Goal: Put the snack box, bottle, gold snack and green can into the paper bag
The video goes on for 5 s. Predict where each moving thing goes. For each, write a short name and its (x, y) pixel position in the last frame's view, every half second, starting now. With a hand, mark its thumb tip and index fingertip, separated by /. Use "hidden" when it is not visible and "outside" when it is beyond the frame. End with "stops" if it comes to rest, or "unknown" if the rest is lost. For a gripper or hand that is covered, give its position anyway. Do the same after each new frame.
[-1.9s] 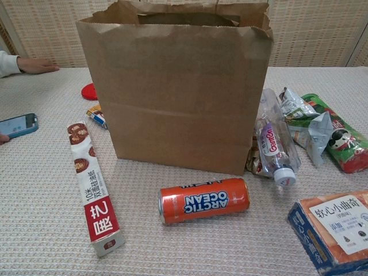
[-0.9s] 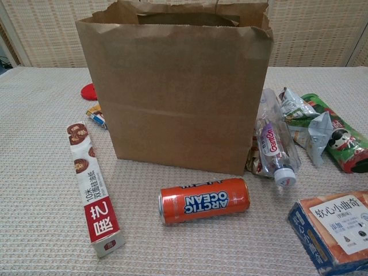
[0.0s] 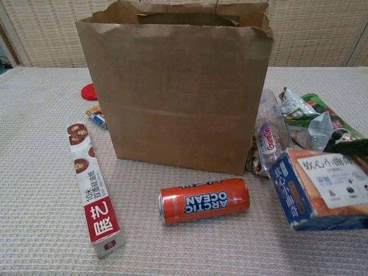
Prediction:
blue and orange cookie box: (324, 189) (322, 26) (235, 4) (184, 14) hidden hidden hidden hidden hidden hidden hidden
crumpled silver and green snack bag: (306, 124) (306, 124) (306, 124) (306, 124) (306, 124) (306, 124) (306, 124) (306, 124) (304, 121) (333, 38) hidden
clear plastic water bottle: (275, 136) (275, 136) (275, 136) (275, 136) (275, 136) (275, 136) (275, 136) (275, 136) (273, 140) (272, 154) (272, 154)
silver and black robot hand: (367, 224)/(328, 150) (315, 36)/(339, 0) outside (184, 24)/(181, 0) outside (365, 67)/(352, 5) (326, 131)/(309, 74) (304, 139)/(295, 87) (287, 121)/(287, 90) (311, 34)/(327, 3) outside

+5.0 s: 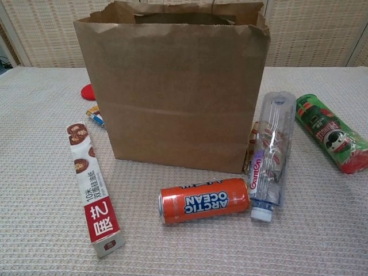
clear plastic water bottle: (272, 154) (272, 154) (272, 154) (272, 154) (272, 154) (272, 154) (272, 154) (279, 157) (308, 146) (281, 46) (239, 6)
gold snack packet: (265, 152) (265, 152) (265, 152) (265, 152) (265, 152) (265, 152) (265, 152) (267, 152) (273, 154) stops
silver and black robot hand: outside outside (212, 5)/(193, 0) outside outside (352, 166)/(270, 121) (319, 179)/(240, 140) (300, 184)/(244, 160) (308, 173)/(274, 154) (303, 53)/(269, 44) (267, 3)/(236, 0)

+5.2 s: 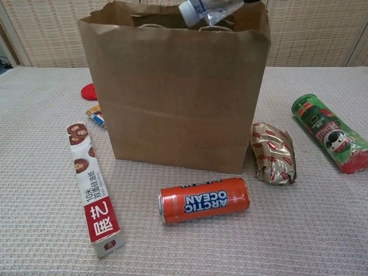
clear plastic water bottle: (217, 6) (221, 14) (200, 23) (200, 23) (200, 23) (200, 23) (200, 23) (200, 23) (200, 23) (200, 23) (195, 22)
gold snack packet: (274, 154) (274, 154) (274, 154) (274, 154) (274, 154) (274, 154) (274, 153) (275, 152) (288, 129) (319, 63) hidden
silver and black robot hand: (244, 1)/(216, 0) (236, 5)/(198, 0) outside (367, 103)/(324, 39) (332, 176)/(289, 109) (312, 188)/(277, 124) (297, 190)/(266, 129) (285, 181)/(262, 132) (296, 141)/(280, 118) (325, 70)/(312, 43) outside

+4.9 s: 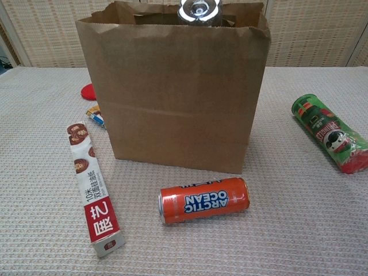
clear plastic water bottle: (200, 23) (178, 20) hidden hidden hidden hidden hidden hidden hidden hidden hidden
green Pringles can: (332, 134) (332, 134) (332, 134) (332, 134) (332, 134) (331, 134) (311, 131) (281, 127) (269, 127) stops
silver and black robot hand: outside (236, 10)/(216, 0) (231, 16)/(213, 0) outside outside outside (347, 161)/(324, 137) (318, 163)/(298, 140) (322, 139)/(290, 104) (345, 110)/(289, 67) (313, 132)/(259, 99)

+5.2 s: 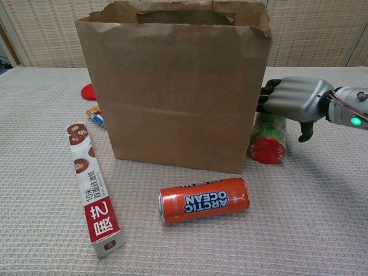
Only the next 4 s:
green Pringles can: (270, 127) (268, 127) (301, 87) hidden hidden (190, 14) (194, 26) hidden hidden
silver and black robot hand: (300, 140)/(247, 112) (286, 143)/(251, 128) (324, 102)/(282, 79) outside outside (210, 14)/(167, 3) outside (328, 3)/(299, 0) outside

